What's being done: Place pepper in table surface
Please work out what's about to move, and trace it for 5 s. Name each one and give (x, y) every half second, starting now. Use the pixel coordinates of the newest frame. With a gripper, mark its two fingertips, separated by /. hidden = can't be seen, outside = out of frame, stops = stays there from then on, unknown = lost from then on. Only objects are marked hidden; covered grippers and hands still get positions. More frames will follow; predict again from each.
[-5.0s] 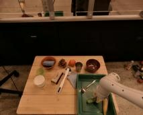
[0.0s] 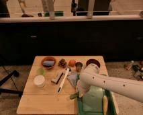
green pepper: (75, 96) (74, 95) (73, 95) (71, 96) (68, 96) (65, 96) (63, 96) (61, 97) (60, 98) (60, 98) (60, 99)
robot's right gripper: (78, 95)/(77, 93) (77, 94)/(76, 92) (76, 94)/(75, 92) (74, 94)/(73, 92) (71, 93)/(70, 92) (69, 93)/(68, 92) (67, 94)/(65, 92) (65, 95)/(64, 94) (64, 96)/(63, 94) (63, 97)/(62, 95) (63, 97)/(62, 96)

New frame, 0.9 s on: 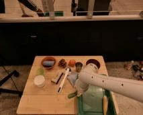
green pepper: (73, 95) (71, 96) (68, 96) (66, 96) (63, 96) (62, 97) (61, 98) (60, 98) stops
robot's right gripper: (77, 94)/(76, 92) (75, 94)/(74, 92) (72, 94)/(71, 92) (69, 93)/(68, 92) (67, 94)/(66, 92) (65, 95)/(64, 93) (64, 96)/(63, 94) (63, 96)/(62, 95) (63, 97)/(62, 96) (65, 100)/(59, 94) (69, 102)/(57, 91)

